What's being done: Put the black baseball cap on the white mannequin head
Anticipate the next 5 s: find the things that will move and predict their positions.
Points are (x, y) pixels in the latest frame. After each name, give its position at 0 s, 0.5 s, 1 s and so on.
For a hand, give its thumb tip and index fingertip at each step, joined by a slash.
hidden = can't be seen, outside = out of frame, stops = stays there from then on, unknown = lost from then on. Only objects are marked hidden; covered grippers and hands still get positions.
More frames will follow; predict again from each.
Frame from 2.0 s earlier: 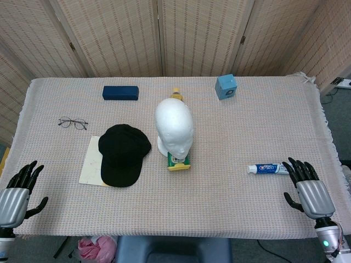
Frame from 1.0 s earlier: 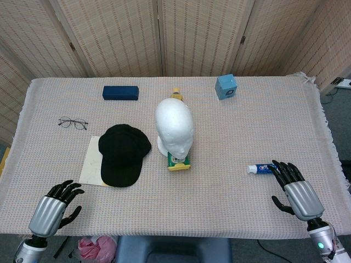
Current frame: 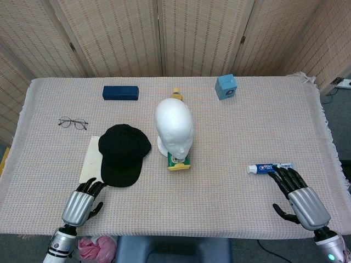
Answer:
left robot hand: (102, 203)/(106, 185) (110, 201)/(114, 182) (116, 197)/(120, 181) (118, 193)/(121, 178) (118, 188)/(123, 176) (118, 188)/(123, 174) (118, 189)/(121, 172) (117, 188)/(121, 171) (117, 184)/(122, 169) (117, 184)/(120, 170) (116, 184)/(118, 172)

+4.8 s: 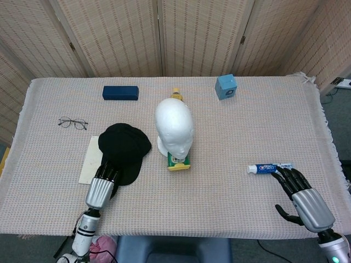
black baseball cap: (123, 153) (122, 156) (118, 150) (108, 143) (98, 134) (97, 122) (105, 104) (126, 91) (152, 94) (173, 111) (176, 123)
left robot hand: (117, 183)/(120, 171) (115, 185)/(116, 173) (110, 181)/(110, 170) (97, 173)/(97, 162) (84, 163)/(86, 154) (81, 154)/(84, 146) (89, 137)/(94, 128) (112, 123)/(117, 115) (141, 126)/(148, 117) (167, 141)/(174, 133) (171, 151)/(178, 145)
right robot hand: (276, 206)/(271, 174) (275, 205)/(270, 173) (275, 206)/(269, 174) (275, 206)/(270, 174) (275, 206)/(270, 174) (275, 206)/(270, 174) (275, 203)/(271, 171) (278, 200)/(274, 167) (282, 199)/(279, 165) (289, 200)/(288, 165) (294, 203)/(294, 167)

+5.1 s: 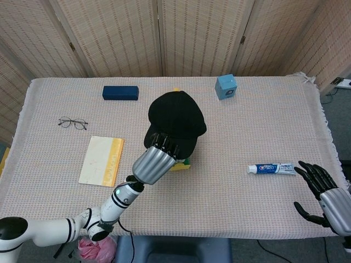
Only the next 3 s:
left robot hand: (171, 153)/(178, 146) (166, 156)/(173, 149) (163, 156)/(170, 144) (143, 156)/(153, 139) (110, 157)/(114, 131) (72, 175)/(65, 141) (43, 204)/(32, 170)
right robot hand: (295, 203)/(295, 168) (292, 203)/(291, 169) (293, 204)/(292, 169) (293, 203)/(292, 169) (287, 202)/(284, 169) (277, 200)/(271, 168) (270, 198)/(264, 168)

